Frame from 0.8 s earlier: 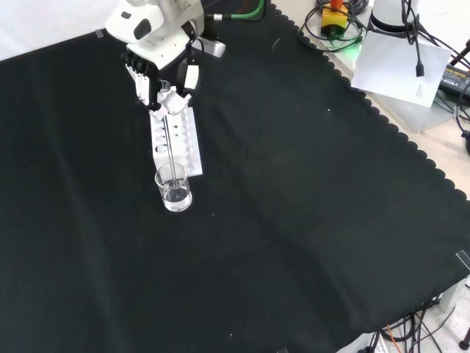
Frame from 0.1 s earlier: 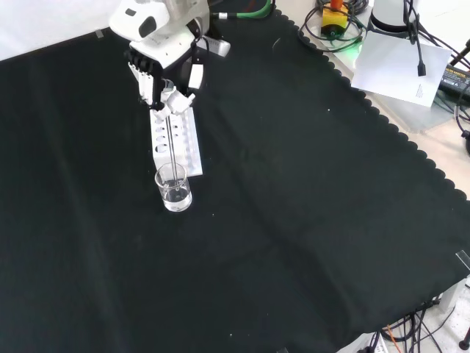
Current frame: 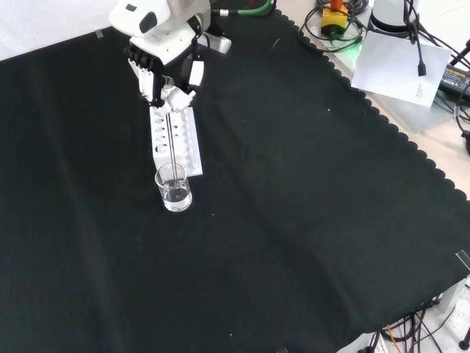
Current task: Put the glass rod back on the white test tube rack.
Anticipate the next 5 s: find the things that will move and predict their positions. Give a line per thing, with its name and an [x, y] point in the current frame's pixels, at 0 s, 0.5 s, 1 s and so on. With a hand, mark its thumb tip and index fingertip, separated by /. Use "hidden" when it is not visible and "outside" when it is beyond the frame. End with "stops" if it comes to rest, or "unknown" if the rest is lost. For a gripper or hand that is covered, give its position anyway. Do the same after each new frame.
clear glass rod: [171, 145] [168, 126] [164, 102] [165, 87] [165, 71] [169, 66] [171, 68] [170, 73] [169, 79] [169, 87] [170, 98]
white five-fingered robot hand: [173, 105]/[163, 112] [171, 82]/[159, 87] [167, 59]/[156, 63] [167, 43]/[156, 46] [167, 27]/[156, 29] [172, 23]/[161, 24] [174, 26]/[163, 27] [172, 31]/[161, 32] [171, 38]/[160, 40] [171, 47]/[160, 49] [171, 58]/[160, 60]

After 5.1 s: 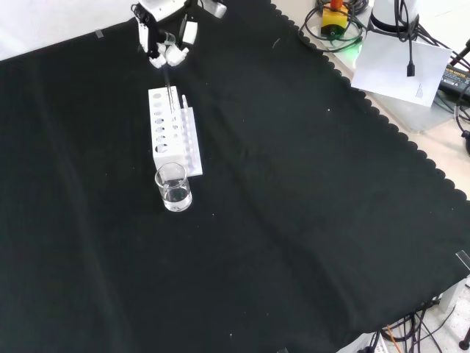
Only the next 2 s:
clear glass rod: [170, 100] [168, 108] stops
white five-fingered robot hand: [171, 61]/[160, 63] [169, 71]/[158, 74] [170, 74]/[159, 77] [175, 73]/[154, 80] [175, 68]/[150, 76]

